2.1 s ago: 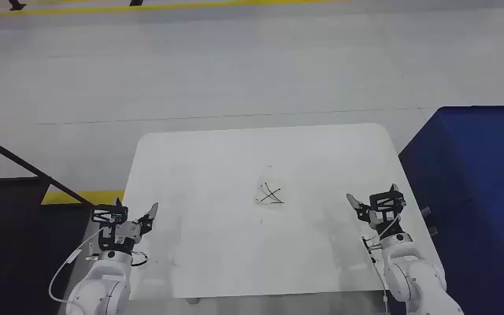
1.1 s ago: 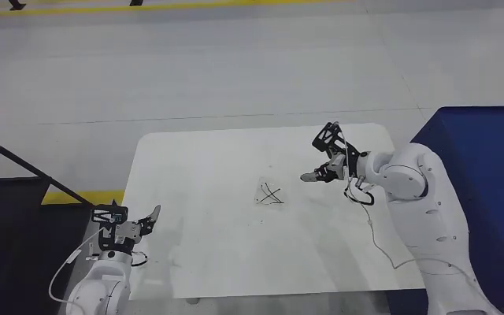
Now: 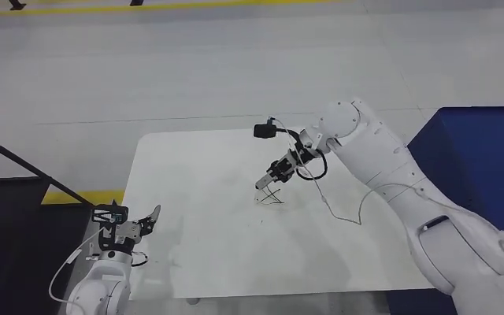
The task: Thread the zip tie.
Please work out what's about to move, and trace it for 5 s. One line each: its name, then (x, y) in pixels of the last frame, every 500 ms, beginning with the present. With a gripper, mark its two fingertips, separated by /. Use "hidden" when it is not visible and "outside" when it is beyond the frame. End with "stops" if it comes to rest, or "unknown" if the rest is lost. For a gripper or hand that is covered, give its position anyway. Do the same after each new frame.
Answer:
robot's right gripper: (257, 187)/(278, 176) (249, 194)/(278, 192) (262, 197)/(262, 196) (267, 198)/(267, 198) (272, 193)/(272, 193) (272, 195)/(272, 195) (268, 195)/(268, 195) stops

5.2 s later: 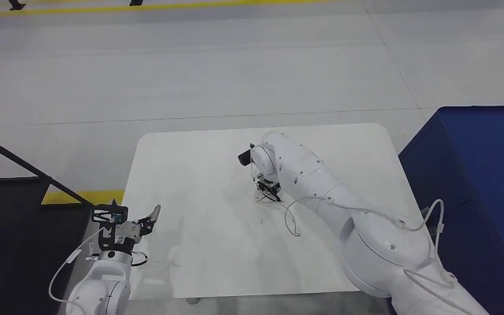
robot's right gripper: (269, 191)/(270, 190) (265, 195)/(276, 188) (267, 195)/(278, 189) (272, 191)/(272, 191) (270, 190)/(275, 187) (270, 191)/(279, 186) (273, 191)/(273, 191) (268, 186)/(268, 186) (266, 192)/(276, 186) (269, 192)/(277, 188) (267, 188)/(267, 188)

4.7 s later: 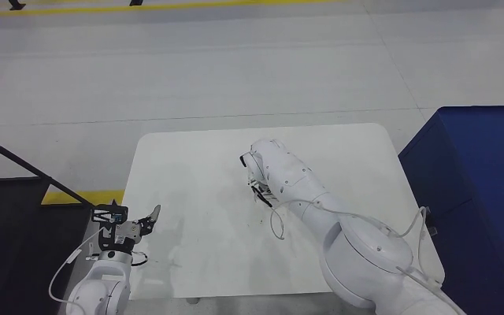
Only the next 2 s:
black zip tie: (269, 191) (268, 189) (266, 183) (250, 182) (239, 183)
robot's right gripper: (272, 191)/(272, 190) (264, 186)/(264, 186) (264, 176)/(264, 176) (247, 182)/(247, 182) (237, 182)/(237, 182)

